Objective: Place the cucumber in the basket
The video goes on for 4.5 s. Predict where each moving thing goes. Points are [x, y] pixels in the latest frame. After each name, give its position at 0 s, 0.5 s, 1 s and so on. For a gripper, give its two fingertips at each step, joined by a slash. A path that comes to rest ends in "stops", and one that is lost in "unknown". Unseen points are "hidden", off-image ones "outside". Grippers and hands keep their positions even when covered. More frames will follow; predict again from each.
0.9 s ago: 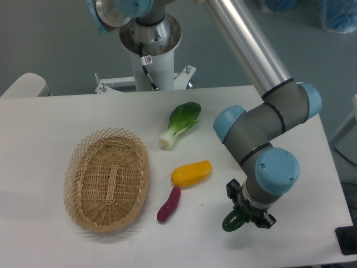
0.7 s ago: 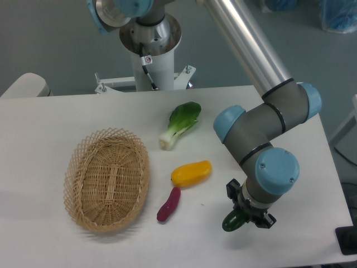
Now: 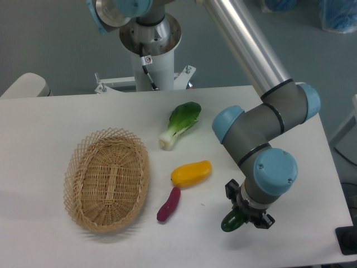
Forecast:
dark green cucumber: [246, 209] [236, 201] [201, 179] [153, 171] [124, 171] [117, 179] [115, 182] stops
gripper: [247, 219]/[239, 211] [238, 211]/[231, 203] [200, 188]/[194, 181] [153, 177]/[148, 169] [120, 179]/[114, 172] [117, 188]/[104, 174] [123, 193]/[103, 171] [169, 210]/[146, 187] [224, 222]/[201, 197] [258, 229]/[236, 201]

